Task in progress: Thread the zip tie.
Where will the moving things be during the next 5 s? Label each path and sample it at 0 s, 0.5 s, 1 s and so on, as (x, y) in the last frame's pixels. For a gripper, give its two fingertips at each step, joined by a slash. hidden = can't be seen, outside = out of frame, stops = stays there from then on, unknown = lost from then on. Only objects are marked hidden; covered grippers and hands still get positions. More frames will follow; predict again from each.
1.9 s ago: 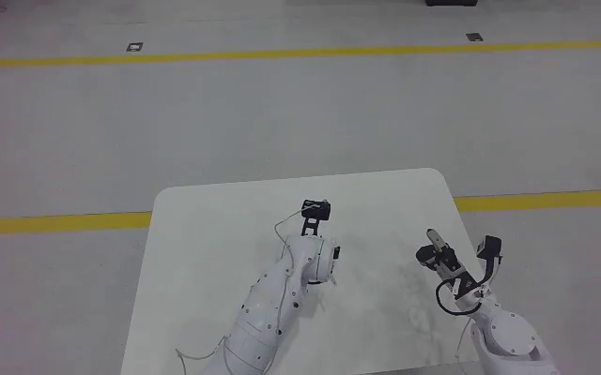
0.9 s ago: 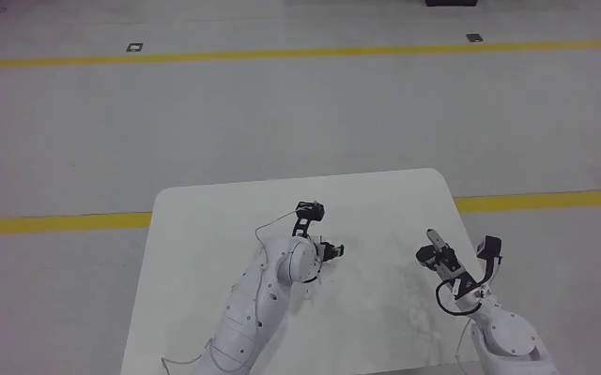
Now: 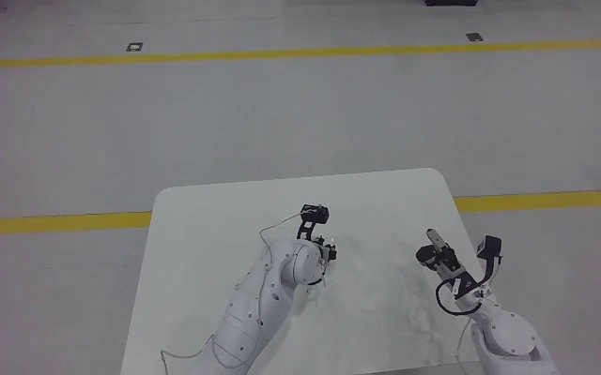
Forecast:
black zip tie: hidden hidden hidden hidden hidden hidden hidden (330, 273) (334, 278) hidden (336, 292)
left gripper: (335, 253)/(310, 251) (334, 253)/(311, 252) (333, 254)/(312, 252) (332, 254)/(313, 252) (331, 254)/(315, 252) (330, 253)/(320, 252) (334, 255)/(326, 253) (337, 256)/(332, 254) (341, 259)/(335, 257) (347, 258)/(342, 256) (351, 265)/(347, 263)

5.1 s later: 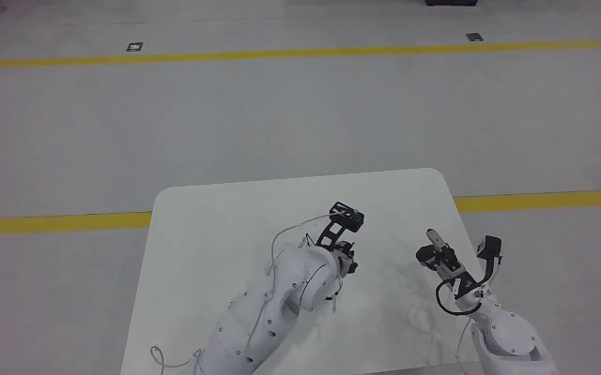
black zip tie: (336, 292) (364, 264) (362, 265) (354, 269) (352, 273) (351, 274) (349, 273) stops
left gripper: (352, 266)/(347, 264) (367, 258)/(365, 262) (365, 257)/(363, 262) (358, 260)/(356, 265) (356, 264)/(354, 268) (355, 265)/(353, 269) (353, 265)/(351, 269) stops
right gripper: (429, 231)/(420, 253) (394, 233)/(398, 248) (381, 239)/(385, 253) (367, 242)/(372, 254) (356, 243)/(364, 255) (351, 245)/(357, 255) (353, 248)/(355, 254) (349, 251)/(352, 255) stops

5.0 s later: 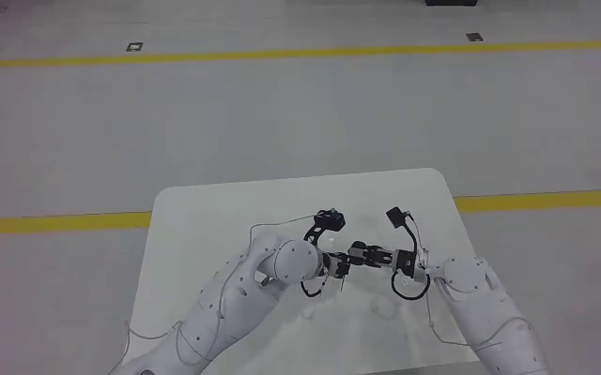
black zip tie: (346, 270) (345, 269) (350, 250) (354, 247) (359, 241) (356, 239) (352, 239) (350, 236) (346, 235) (342, 237) (340, 237)
left gripper: (349, 263)/(347, 267) (364, 271)/(336, 257) (372, 255)/(346, 257) (369, 251)/(343, 256) (357, 236)/(341, 253) (349, 225)/(344, 253) (350, 221)/(344, 249) (353, 221)/(345, 249) (355, 220)/(348, 248) (357, 220)/(351, 245) (357, 219)/(353, 243)
right gripper: (348, 250)/(351, 254) (349, 250)/(351, 254) (360, 235)/(360, 241) (365, 231)/(365, 238) (373, 226)/(372, 233) (371, 224)/(370, 232) (366, 225)/(365, 232) (365, 223)/(363, 231) (361, 223)/(359, 231) (358, 225)/(356, 232) (357, 226)/(355, 232)

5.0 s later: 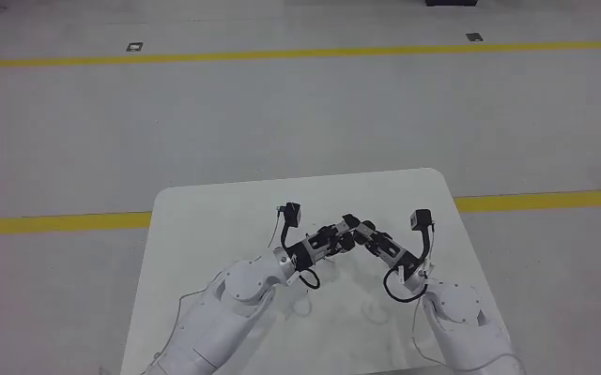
black zip tie: (340, 237) (340, 237) (339, 238) (337, 238) (336, 237) (334, 237) (331, 236) (331, 238) (315, 237) (289, 235) (263, 235)
left gripper: (357, 219)/(353, 243) (357, 221)/(355, 241) (354, 224)/(353, 240) (351, 225)/(352, 239) (349, 226)/(351, 238) (346, 227)/(350, 236) (345, 227)/(348, 235) (345, 229)/(347, 236) (328, 227)/(331, 233) (300, 224)/(303, 230) (274, 224)/(277, 230)
right gripper: (357, 226)/(355, 232) (357, 226)/(355, 232) (356, 227)/(354, 233) (356, 226)/(354, 234) (355, 226)/(353, 234) (358, 224)/(355, 235) (370, 221)/(367, 239) (376, 223)/(373, 243) (361, 226)/(365, 244) (334, 234)/(351, 243) (325, 240)/(348, 238)

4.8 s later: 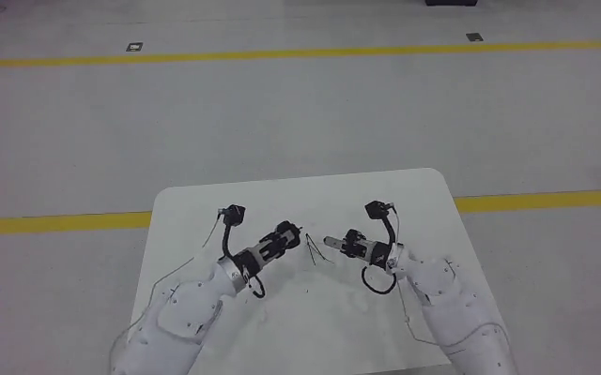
black zip tie: (284, 239) (232, 229) stops
left gripper: (295, 228)/(298, 234) (242, 218)/(245, 224) stops
right gripper: (325, 240)/(348, 238) (325, 240)/(348, 238) (314, 246)/(342, 238) (302, 252)/(336, 238) (315, 249)/(353, 238) (308, 251)/(347, 233) (303, 254)/(338, 233) (305, 256)/(329, 237) (308, 256)/(325, 240) (308, 256)/(323, 243) (308, 255)/(319, 246)

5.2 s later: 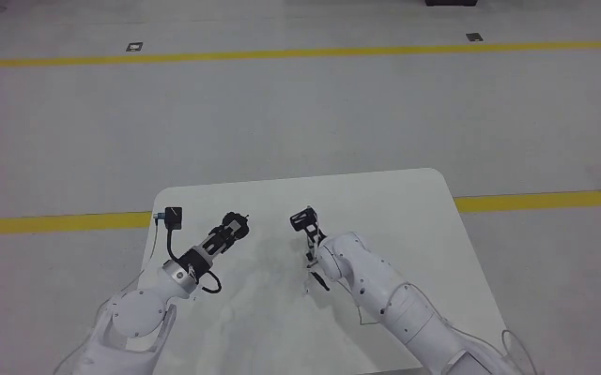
black zip tie: (232, 229) (232, 229) (232, 229) (232, 229) (232, 229) (232, 229) (232, 229) (232, 229) (234, 242) (233, 244) (244, 248)
black zip tie: hidden hidden (312, 246) (313, 237) (314, 228) (314, 227) (314, 217) (314, 215) (295, 210) stops
left gripper: (242, 218)/(245, 224) (242, 218)/(245, 224) (242, 218)/(245, 224) (242, 218)/(245, 224) (242, 218)/(245, 224) (242, 218)/(245, 224) (242, 218)/(245, 224) (242, 218)/(245, 224) (244, 232)/(247, 237) (243, 234)/(246, 239) (254, 238)/(257, 244)
right gripper: (307, 255)/(316, 247) (307, 256)/(312, 252) (311, 251)/(315, 248) (311, 242)/(314, 239) (311, 232)/(314, 229) (309, 232)/(312, 228) (306, 223)/(309, 227) (305, 219)/(307, 224) (287, 215)/(288, 221) stops

